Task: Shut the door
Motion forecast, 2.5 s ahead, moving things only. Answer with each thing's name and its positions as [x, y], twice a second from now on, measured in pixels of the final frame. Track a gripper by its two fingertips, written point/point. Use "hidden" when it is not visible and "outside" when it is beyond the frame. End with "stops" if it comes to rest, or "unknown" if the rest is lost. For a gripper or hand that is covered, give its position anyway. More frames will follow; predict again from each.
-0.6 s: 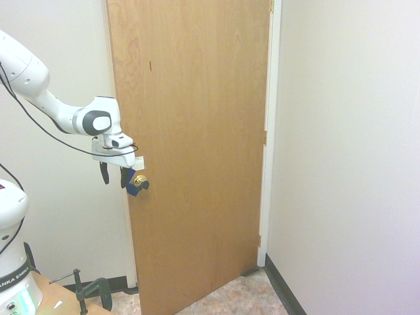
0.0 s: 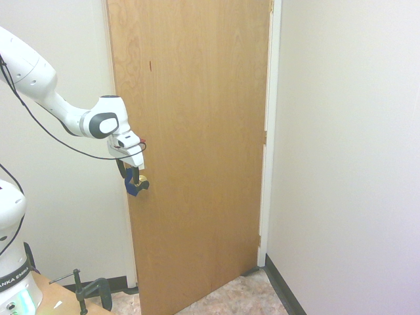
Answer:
wooden door: [192, 144] [192, 144] [190, 140] [191, 135] stops
robot gripper: [124, 178]/[136, 184] [136, 177]/[146, 188] [139, 168]/[150, 174] [127, 162]/[139, 167] [127, 154]/[139, 157] [123, 145]/[136, 147]

